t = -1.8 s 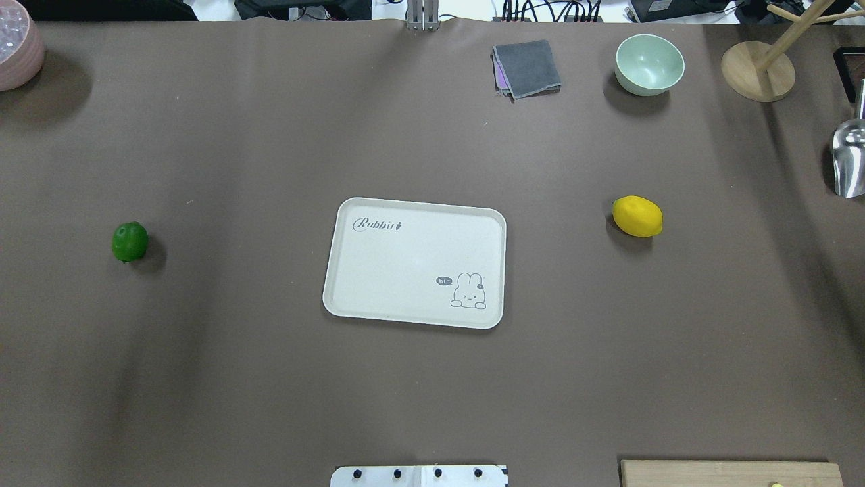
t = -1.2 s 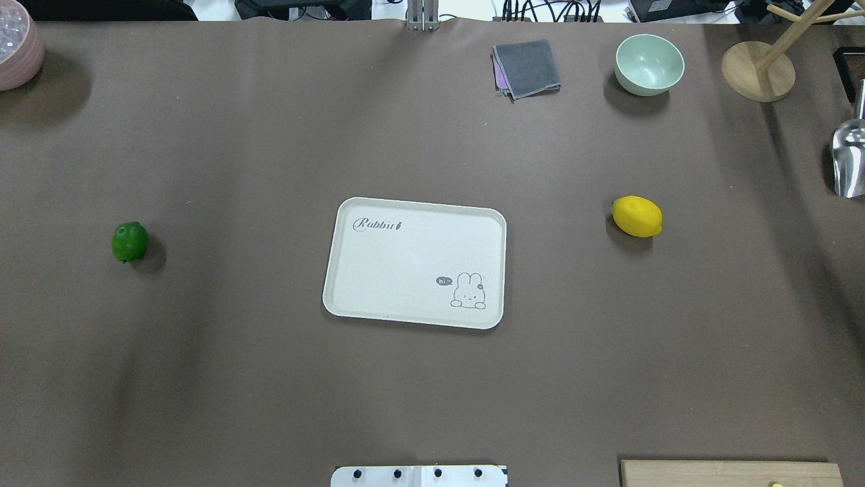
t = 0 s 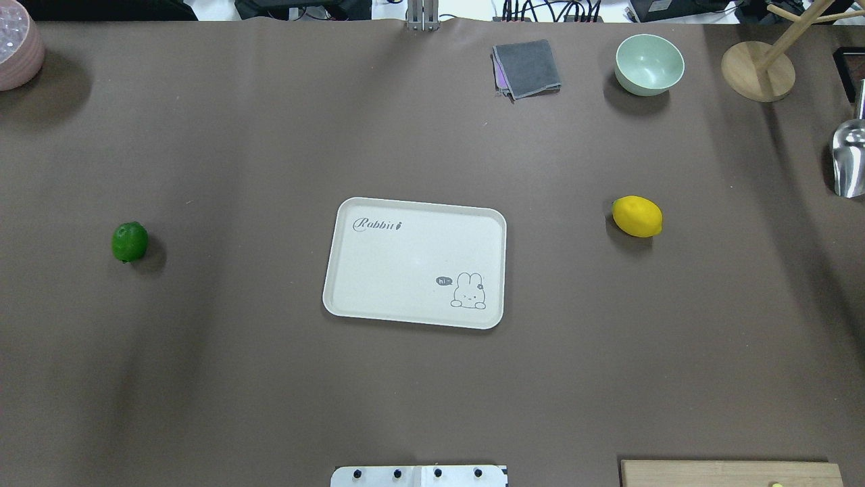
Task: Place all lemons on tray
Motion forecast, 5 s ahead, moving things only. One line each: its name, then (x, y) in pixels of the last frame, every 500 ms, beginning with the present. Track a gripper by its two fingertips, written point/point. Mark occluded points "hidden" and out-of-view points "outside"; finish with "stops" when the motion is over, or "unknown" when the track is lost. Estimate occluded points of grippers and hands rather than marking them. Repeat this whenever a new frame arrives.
green lime: (130, 242) (130, 242) (130, 242) (130, 242) (130, 242) (130, 242) (130, 242) (130, 243) (133, 246) (189, 226) (251, 202)
robot's left gripper: outside outside outside outside (46, 203)/(98, 204) (94, 230)/(140, 234) (104, 239)/(150, 244) (113, 238)/(156, 242) (129, 245)/(155, 246) (152, 217)/(177, 217) (237, 189)/(263, 187)
robot's right gripper: outside outside outside outside outside (810, 152)/(861, 157) (746, 156)/(795, 154) (671, 168)/(715, 158) (633, 173)/(672, 160) (616, 196)/(653, 181) (609, 209)/(646, 193)

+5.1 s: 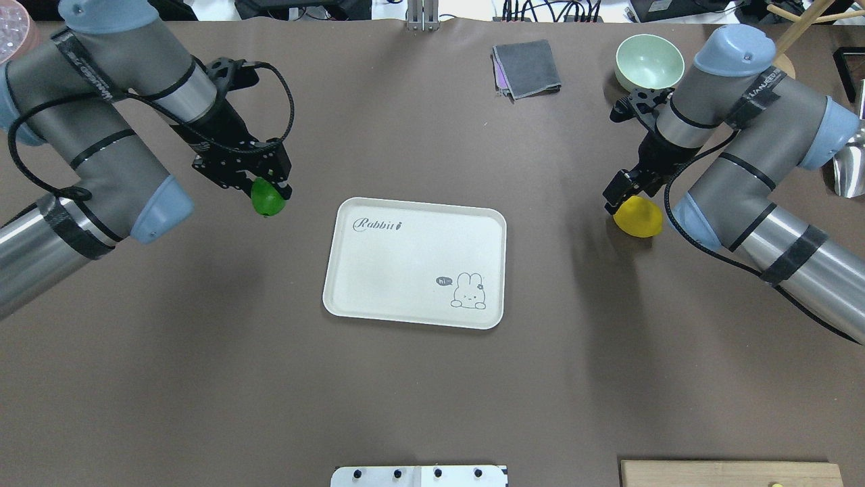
green lime: (268, 196) (314, 227) (358, 253) (369, 248) stops
yellow lemon: (637, 216) (637, 216) (637, 216) (639, 216) (633, 206) (599, 184) (555, 187) (518, 205) (488, 234) (472, 251) (464, 257)
robot's left gripper: (263, 198)/(288, 195) (321, 244)/(347, 245) (356, 248)/(381, 250) (361, 246)/(385, 248) (354, 245)/(390, 249) (303, 195)/(348, 194) (163, 121)/(214, 132) (11, 123)/(70, 144) outside outside outside
robot's right gripper: (610, 210)/(646, 194) (617, 214)/(653, 198) (618, 222)/(653, 206) (623, 229)/(657, 212) (624, 223)/(649, 211) (589, 202)/(614, 188) (541, 200)/(563, 182) (505, 227)/(524, 205) (476, 256)/(493, 232) (465, 269)/(482, 244) (460, 268)/(481, 237)

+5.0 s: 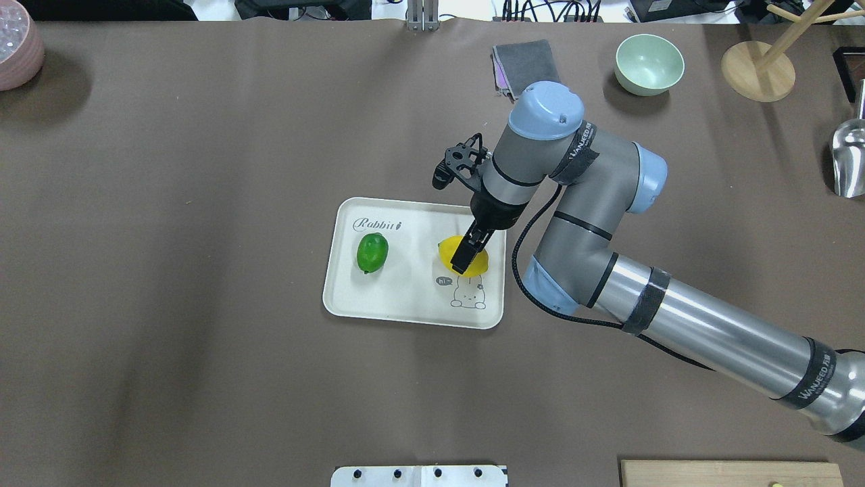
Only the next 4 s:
robot's right gripper: (460, 268)/(481, 237) (480, 222)/(506, 193) (546, 185)/(573, 159) (636, 155)/(667, 134) (730, 157)/(766, 143) (804, 165)/(848, 160) outside outside outside

